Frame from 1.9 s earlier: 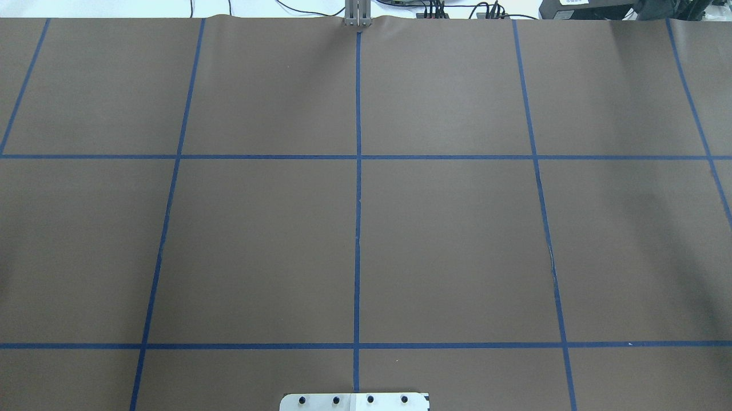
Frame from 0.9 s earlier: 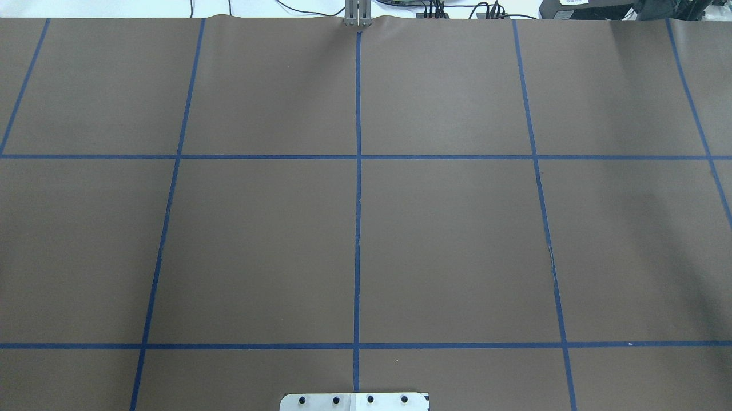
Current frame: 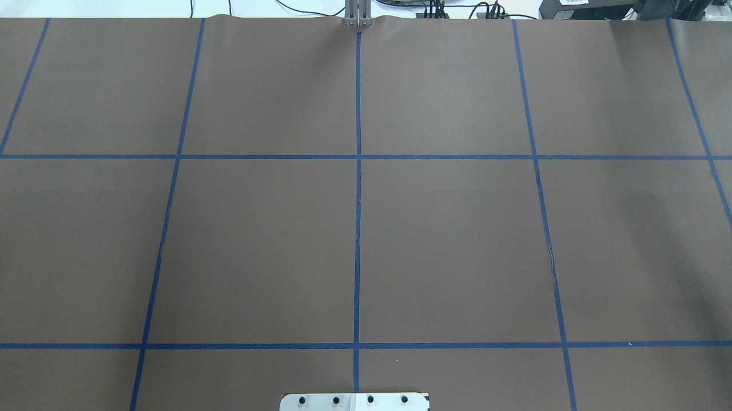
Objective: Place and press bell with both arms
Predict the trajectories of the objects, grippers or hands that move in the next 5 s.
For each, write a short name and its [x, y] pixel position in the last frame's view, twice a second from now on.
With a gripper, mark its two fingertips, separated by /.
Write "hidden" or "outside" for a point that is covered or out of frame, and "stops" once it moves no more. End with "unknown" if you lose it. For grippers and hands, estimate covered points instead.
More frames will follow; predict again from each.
light blue call bell: hidden hidden hidden hidden hidden hidden hidden [2, 358] [92, 298] [234, 226] [333, 200]
robot's left gripper: outside outside outside outside outside outside outside outside [82, 306]/[109, 295] [222, 225]/[252, 213] [337, 200]/[366, 191]

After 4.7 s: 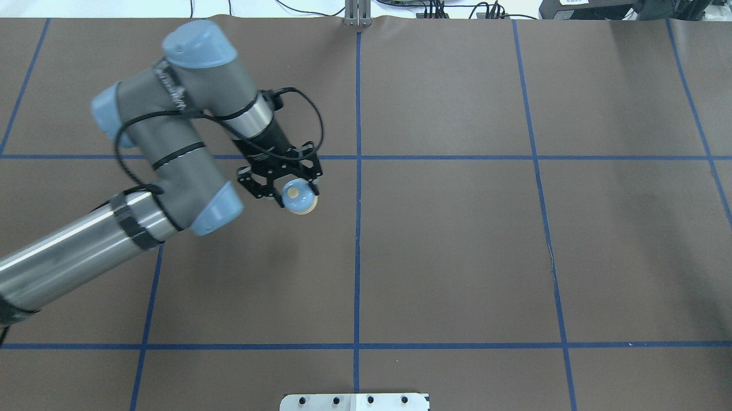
light blue call bell: [300, 196] [359, 203] [362, 207] [361, 211] [360, 215] stops
robot's left gripper: [285, 204]/[315, 193] [348, 208]/[377, 200] [348, 212]/[377, 206] [347, 216]/[375, 212] [345, 218]/[373, 213] [343, 218]/[373, 213] [338, 213]/[378, 206] [338, 188]/[383, 179] [258, 170]/[305, 159] [149, 177]/[197, 171] [109, 186]/[158, 182]
robot's right gripper: outside outside outside outside outside outside outside [676, 162]/[716, 158] [514, 164]/[559, 167] [391, 209]/[419, 214] [359, 217]/[359, 217]

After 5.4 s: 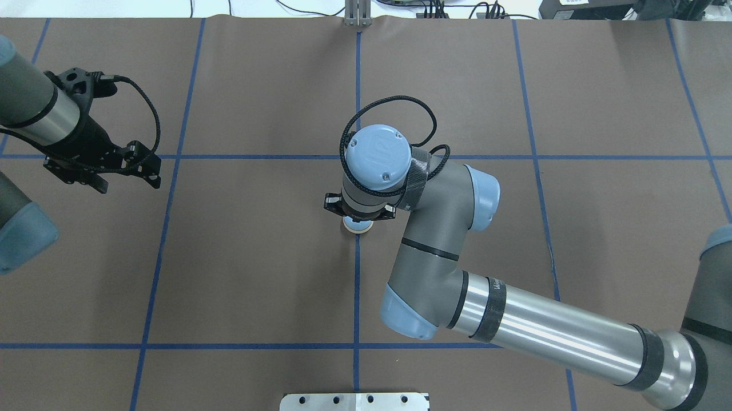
robot's left gripper: [107, 188]/[156, 184] [108, 189]/[157, 185] [108, 189]/[157, 185] [106, 187]/[155, 183] [37, 177]/[86, 180] outside outside outside outside outside outside
robot's right gripper: [356, 216]/[356, 216] [360, 216]/[360, 216] [358, 212]/[358, 212] [411, 185]/[411, 185] [551, 162]/[551, 162] [729, 169]/[729, 169] outside outside outside outside outside

